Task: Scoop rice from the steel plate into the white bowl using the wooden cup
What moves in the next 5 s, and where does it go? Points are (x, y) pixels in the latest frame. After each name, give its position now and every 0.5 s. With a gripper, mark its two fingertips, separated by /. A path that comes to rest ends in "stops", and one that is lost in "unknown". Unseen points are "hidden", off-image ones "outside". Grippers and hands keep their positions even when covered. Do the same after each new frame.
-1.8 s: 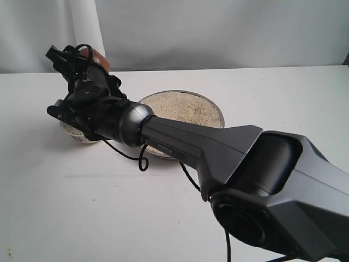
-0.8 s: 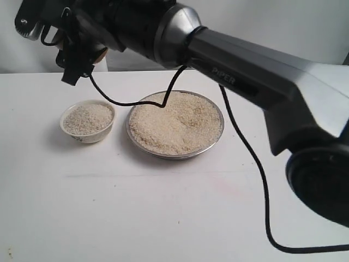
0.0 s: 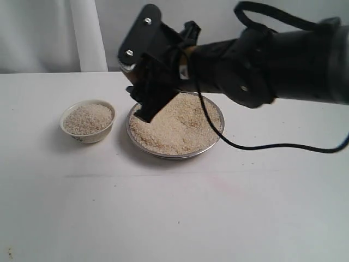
wooden cup: (146, 74) (170, 71) (200, 82) (200, 84) (200, 86) (198, 91) (193, 99) (186, 107) (177, 112) (169, 114) (169, 115)
robot's right gripper: (139, 91)/(160, 57) (161, 89)/(181, 57) (199, 93)/(209, 59) (206, 102)/(202, 71) (207, 101)/(194, 74) (204, 92)/(188, 69) (200, 103)/(184, 80) (190, 116)/(176, 91) (183, 122)/(175, 95) (177, 128)/(175, 100) (169, 131)/(176, 104)

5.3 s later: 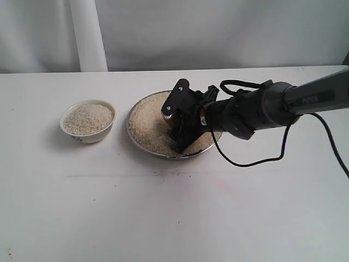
wooden cup: (179, 121) (165, 87) (132, 57) (101, 62) (103, 81) (99, 85) (97, 82) (94, 78) (92, 74) (90, 71) (91, 67)
robot's right gripper: (172, 133)/(187, 108) (149, 103)/(169, 80) (115, 66)/(137, 38) (94, 70)/(111, 39) (111, 100)/(115, 69) (120, 93)/(109, 62) (119, 92)/(100, 65) (110, 87)/(87, 62) (104, 79)/(76, 56) (101, 73)/(71, 53) (87, 84)/(73, 50)

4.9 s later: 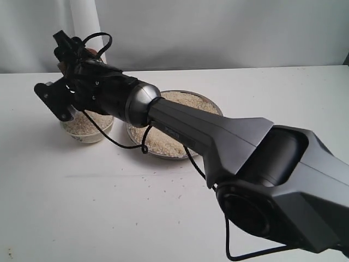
wooden cup: (83, 69) (122, 59) (195, 77) (208, 106) (201, 117) (188, 120) (175, 120) (175, 120) (174, 120) (171, 115) (134, 87)
robot's right gripper: (91, 81)/(71, 50) (130, 86)/(131, 50) (211, 102)/(209, 72) (218, 124)/(211, 97) (213, 130)/(202, 105) (197, 132)/(185, 107) (181, 137)/(173, 111) (170, 141)/(172, 115) (171, 141)/(178, 118) (164, 137)/(175, 115) (134, 92)/(150, 69)

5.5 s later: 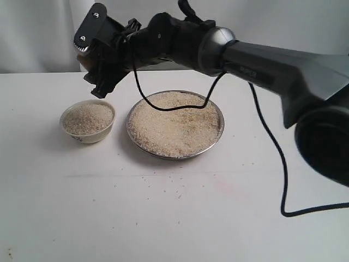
wooden cup: (97, 60) (105, 76) (99, 85) (99, 77) (95, 75) (95, 70) (99, 62) (94, 52) (118, 36) (173, 51) (238, 77)
robot's right gripper: (89, 80)/(104, 51) (109, 94)/(111, 62) (109, 96)/(99, 65) (110, 87)/(92, 59) (102, 81)/(77, 56) (116, 86)/(89, 65) (113, 73)/(86, 48) (103, 67)/(85, 33) (120, 36)/outside (166, 56)/(183, 28) (221, 92)/(242, 76)

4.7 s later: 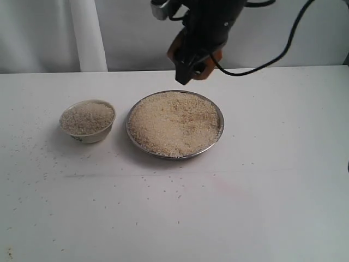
wooden cup: (195, 57) (245, 92) (258, 115) (259, 119) (249, 119) (262, 103) (277, 87) (266, 117) (261, 130) (261, 136) (264, 139)
robot's right gripper: (185, 85)/(202, 61) (230, 103)/(251, 89) (243, 132)/(263, 117) (236, 125)/(256, 112) (223, 131)/(243, 118) (242, 111)/(276, 95) (250, 86)/(288, 73) (243, 123)/(272, 111) (235, 131)/(260, 119) (237, 136)/(263, 125) (237, 144)/(269, 131)

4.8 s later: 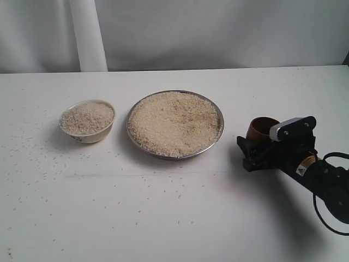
robot's right gripper: (240, 141)/(267, 130) (237, 138)/(271, 121) (242, 113)/(283, 89) (286, 53)/(300, 42) outside outside outside outside outside outside outside

